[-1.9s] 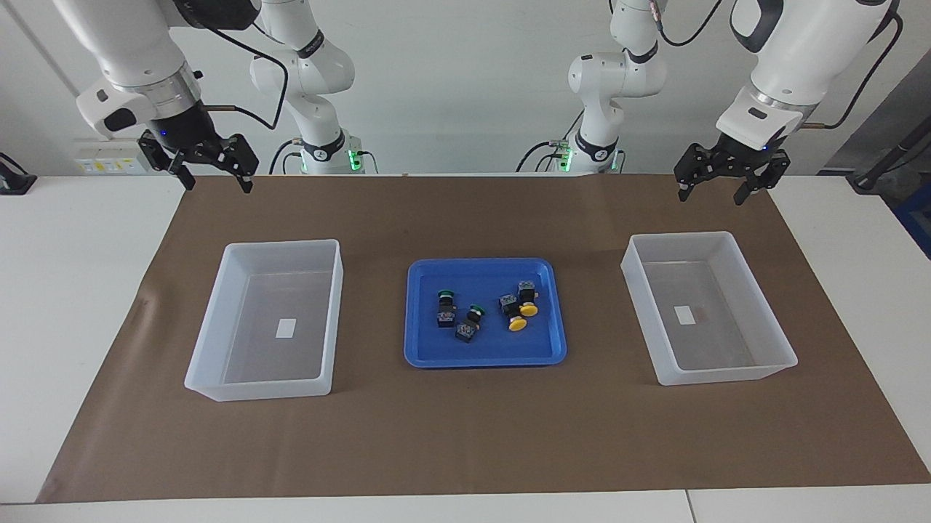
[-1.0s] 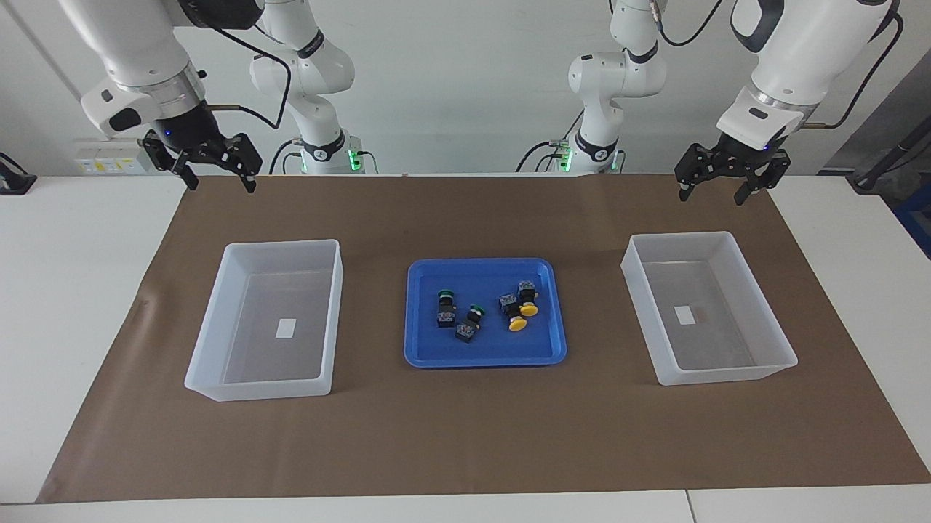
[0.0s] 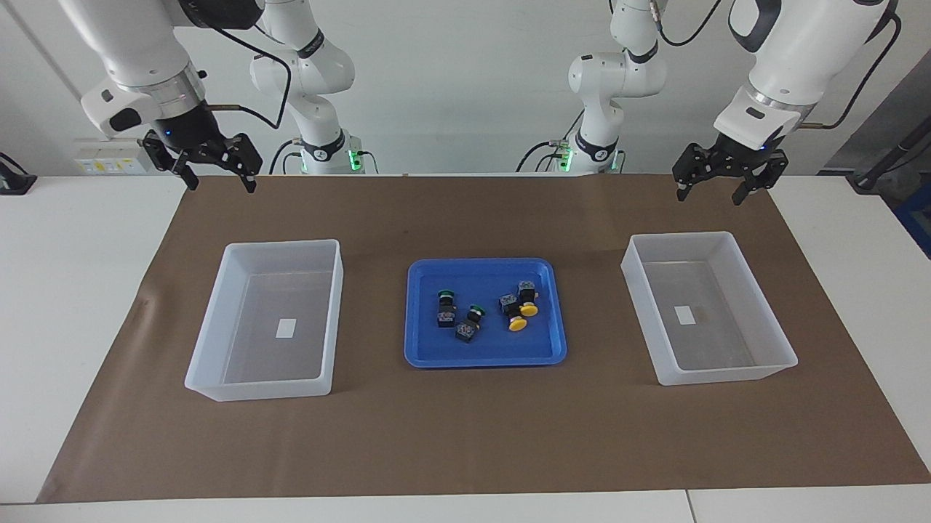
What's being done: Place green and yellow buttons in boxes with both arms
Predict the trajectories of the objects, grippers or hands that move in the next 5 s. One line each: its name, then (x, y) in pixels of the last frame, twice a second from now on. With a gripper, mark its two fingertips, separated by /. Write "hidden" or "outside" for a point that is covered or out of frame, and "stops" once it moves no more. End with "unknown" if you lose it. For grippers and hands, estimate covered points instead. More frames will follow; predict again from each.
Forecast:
yellow push button: (527, 298) (527, 298) (527, 298) (527, 298) (527, 298) (527, 298) (526, 298) (524, 299) (555, 299) (660, 297) (718, 305)
robot's left gripper: (681, 197)/(733, 200) (681, 208)/(734, 211) (641, 232)/(692, 239) (574, 269)/(620, 274) (536, 276)/(578, 284) (505, 276)/(544, 287) (500, 283)/(533, 292) (522, 292)/(538, 296) (598, 279)/(617, 283) (670, 282)/(691, 284) (702, 297)/(721, 297)
robot's right gripper: (195, 185)/(248, 187) (195, 185)/(248, 187) (195, 185)/(248, 187) (195, 185)/(248, 187) (195, 185)/(248, 187) (191, 184)/(244, 187) (210, 217)/(263, 219) (289, 281)/(337, 282) (384, 302)/(428, 300) (408, 308)/(449, 305) (422, 308)/(456, 303)

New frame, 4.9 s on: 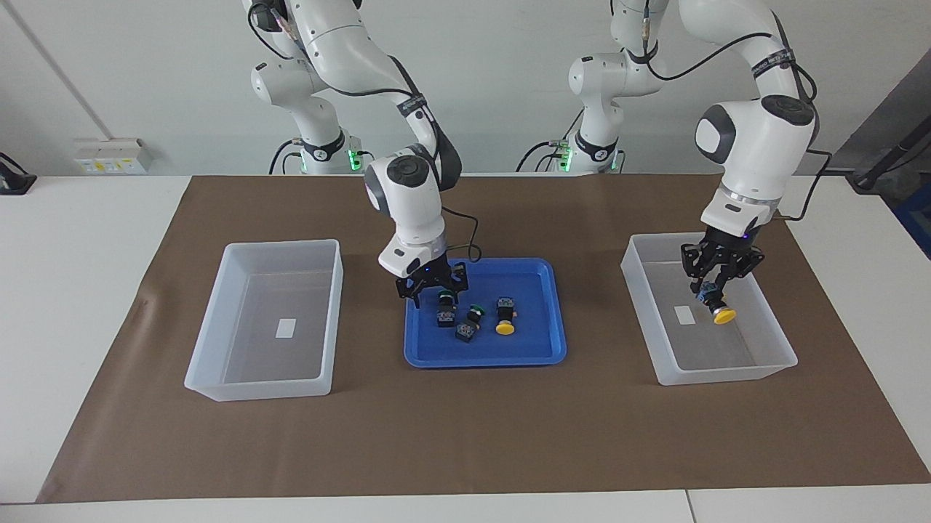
yellow push button: (716, 304) (731, 316) (720, 329) (717, 331) (709, 348) (703, 351) stops
yellow push button: (505, 315) (505, 315) (505, 315) (505, 315) (505, 315) (505, 315) (505, 315) (505, 315) (505, 315) (528, 312) (618, 304)
green push button: (445, 308) (444, 308) (421, 300) (396, 294) (262, 319) (257, 344) (263, 354) stops
robot's left gripper: (698, 293)/(718, 294) (710, 307)/(728, 307) (698, 320)/(716, 320) (689, 334)/(706, 334) (689, 342)/(723, 342) (653, 313)/(700, 317) (553, 303)/(597, 310) (500, 301)/(539, 310) (489, 304)/(520, 313) (511, 310)/(528, 313) (616, 294)/(635, 295)
robot's right gripper: (419, 306)/(454, 302) (436, 310)/(451, 308) (390, 289)/(406, 289) (260, 303)/(276, 303) (240, 335)/(255, 335) (253, 347)/(269, 347) (235, 344)/(277, 344) (219, 315)/(266, 315) (256, 282)/(303, 283) (326, 280)/(371, 284) (397, 299)/(438, 307)

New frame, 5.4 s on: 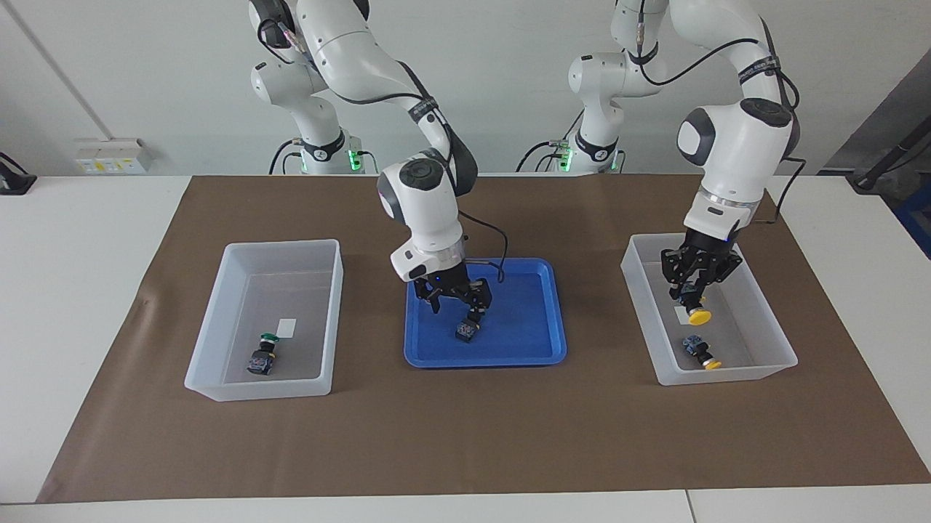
green push button: (470, 324) (470, 324) (469, 324) (461, 318) (380, 311) (283, 304) (285, 308) (290, 314) stops
robot's left gripper: (675, 297)/(694, 297) (691, 295)/(709, 293) (677, 301)/(693, 298) (671, 312)/(689, 308) (675, 313)/(713, 308) (657, 283)/(700, 284) (663, 233)/(713, 237) (683, 203)/(736, 207) (676, 196)/(727, 200) (686, 194)/(738, 199) (691, 194)/(742, 198)
robot's right gripper: (437, 311)/(475, 317) (447, 316)/(484, 321) (457, 324)/(476, 326) (441, 310)/(460, 313) (316, 296)/(338, 297) (267, 305)/(288, 303) (281, 310)/(300, 309) (269, 314)/(308, 312) (242, 282)/(288, 281) (212, 230)/(264, 232) (186, 174)/(240, 178)

